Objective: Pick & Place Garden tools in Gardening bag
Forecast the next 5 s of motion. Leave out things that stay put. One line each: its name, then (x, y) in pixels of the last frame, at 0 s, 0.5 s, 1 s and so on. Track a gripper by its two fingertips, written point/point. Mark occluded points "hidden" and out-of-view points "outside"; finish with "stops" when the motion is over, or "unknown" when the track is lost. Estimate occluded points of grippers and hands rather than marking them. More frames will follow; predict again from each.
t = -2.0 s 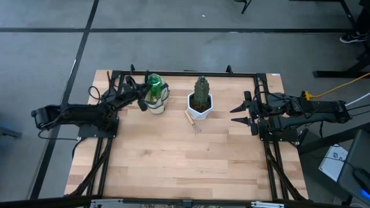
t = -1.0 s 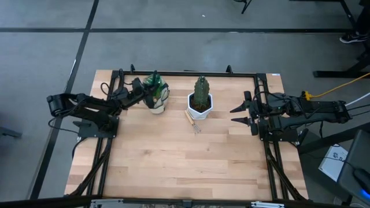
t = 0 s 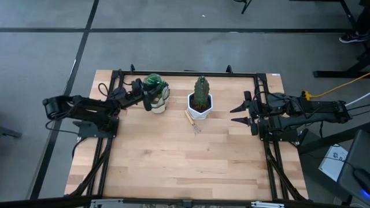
canvas gardening bag: (158, 98) (159, 100) (160, 102) (160, 104) stops
green spray bottle: (154, 88) (155, 90) (155, 92) (158, 94) stops
small garden trowel: (158, 92) (160, 96) (161, 101) (162, 103) (162, 105) (162, 105) (162, 106) (162, 106) (162, 106) (162, 106) hidden
left gripper: (158, 84)/(162, 91) (159, 90)/(163, 96) (160, 96)/(164, 102) (163, 100)/(164, 105) (166, 103)/(165, 109) (175, 112)/(173, 119) (184, 121)/(182, 130) (190, 126)/(187, 135) (192, 121)/(185, 129) (193, 117)/(185, 124) (191, 118)/(186, 122)

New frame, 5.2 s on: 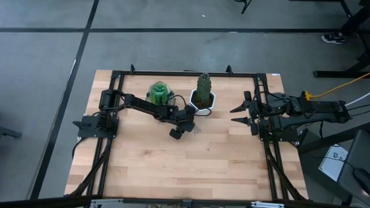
wooden-handled mini rake: (191, 122) (184, 127) (184, 127) (183, 127) (183, 131) (183, 135) (175, 132) (161, 124) (153, 110) (146, 93) (147, 93)
left gripper: (191, 118)/(186, 121) (184, 121)/(180, 125) (184, 121)/(181, 124) (182, 122)/(180, 125) (182, 126)/(180, 129) (182, 131)/(179, 134) (175, 131)/(174, 135) (161, 123)/(161, 128) (153, 108)/(154, 112) (145, 92)/(149, 95) (146, 93)/(150, 96)

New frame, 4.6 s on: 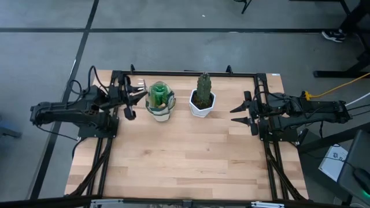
wooden-handled mini rake: (145, 90) (147, 94) (149, 92) (149, 87) (153, 88) (155, 93) (156, 98) (155, 100) stops
left gripper: (144, 88)/(148, 92) (146, 94)/(150, 96) (147, 91)/(151, 94) (149, 86)/(152, 89) (152, 87)/(154, 89) (154, 92)/(156, 94) (155, 97)/(157, 100) (155, 99)/(157, 104) (154, 100)/(155, 107) (151, 101)/(152, 109) (148, 103)/(148, 112)

